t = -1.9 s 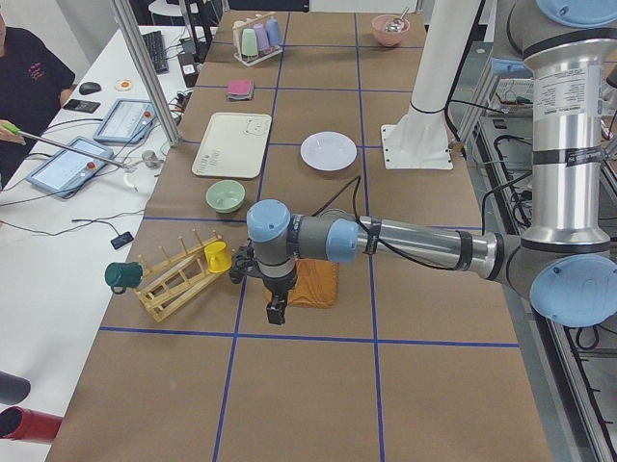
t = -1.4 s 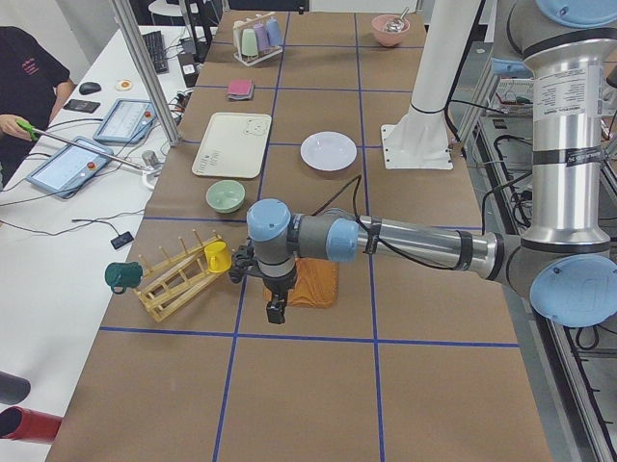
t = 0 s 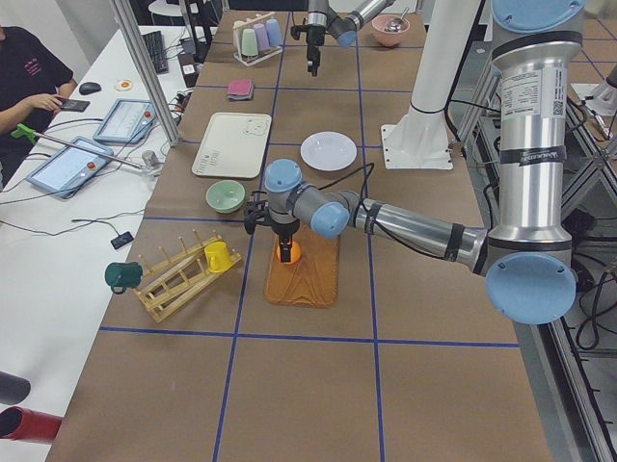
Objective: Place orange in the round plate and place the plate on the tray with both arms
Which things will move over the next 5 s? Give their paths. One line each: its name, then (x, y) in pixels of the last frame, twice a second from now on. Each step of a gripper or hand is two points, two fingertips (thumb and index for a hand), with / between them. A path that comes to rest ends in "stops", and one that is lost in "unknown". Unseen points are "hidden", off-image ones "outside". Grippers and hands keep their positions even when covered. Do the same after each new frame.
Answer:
orange: (288, 252) (288, 252) (288, 252) (288, 252) (286, 234) (283, 212) (280, 189) (298, 168) (316, 152) (324, 154) (325, 155)
black phone: (74, 105) (79, 102) (83, 98) stops
left gripper: (285, 262)/(287, 249) (285, 261)/(287, 249) (284, 260)/(286, 248) (281, 264)/(284, 251) (279, 246)/(282, 233) (278, 223)/(281, 211) (277, 200)/(280, 188) (297, 178)/(299, 167) (316, 161)/(317, 150) (323, 163)/(324, 151) (321, 163)/(322, 151)
right gripper: (314, 76)/(310, 71) (319, 86)/(315, 81) (324, 95)/(320, 90) (327, 100)/(322, 95) (326, 104)/(322, 99) (326, 110)/(321, 104) (325, 115)/(321, 108) (328, 118)/(324, 112) (331, 121)/(327, 115) (333, 124)/(329, 119) (333, 128)/(330, 123)
hand on the right: (62, 98)/(60, 107) (67, 97)/(65, 105) (72, 96)/(70, 104) (74, 90)/(79, 88) (73, 90)/(80, 90) (72, 93)/(79, 98) (71, 95)/(78, 105) (75, 94)/(81, 103) (78, 94)/(84, 100) (79, 94)/(85, 99) outside

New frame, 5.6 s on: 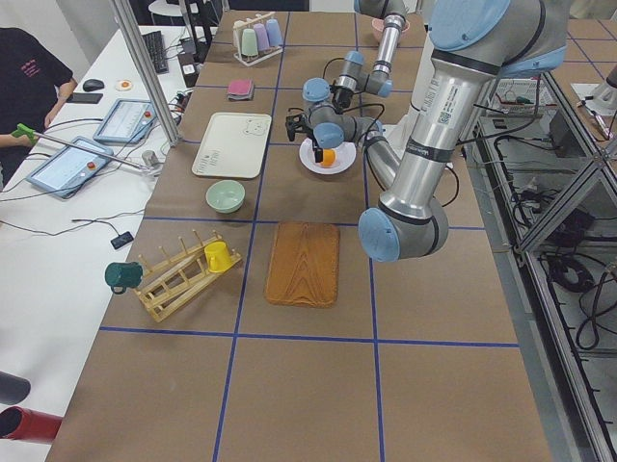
orange: (326, 157) hidden hidden hidden hidden hidden (227, 143) stops
white round plate: (328, 151) (318, 149) (308, 146) (295, 143) (271, 140) (250, 139) (234, 138) stops
green-handled reacher stick: (83, 151) (83, 151) (83, 151) (83, 151) (83, 151) (83, 151) (83, 151) (84, 151) (85, 151) (61, 128) (22, 91)
left gripper: (318, 163)/(320, 150) (308, 172)/(310, 161) (297, 181)/(299, 171) (286, 192)/(288, 184) (276, 204)/(279, 196) (269, 213)/(272, 204) (264, 220)/(267, 211) (263, 221)/(266, 212) (262, 222)/(265, 213) (263, 252)/(266, 244) (266, 301)/(270, 293)
right gripper: (334, 132)/(331, 128) (325, 129)/(322, 125) (316, 125)/(313, 121) (305, 121)/(302, 117) (285, 120)/(282, 116) (267, 121)/(265, 118) (255, 119)/(253, 116) (261, 107)/(260, 103) (268, 96)/(266, 91) (277, 69)/(276, 64) (289, 32)/(288, 27)
hand on the left: (29, 137)/(35, 143) (29, 137)/(35, 143) (29, 137)/(35, 143) (29, 137)/(35, 143) (29, 137)/(35, 143) (29, 137)/(35, 143) (29, 136)/(34, 143) (27, 132)/(33, 143) (25, 128)/(31, 143) (17, 122)/(23, 134) (5, 114)/(10, 121)

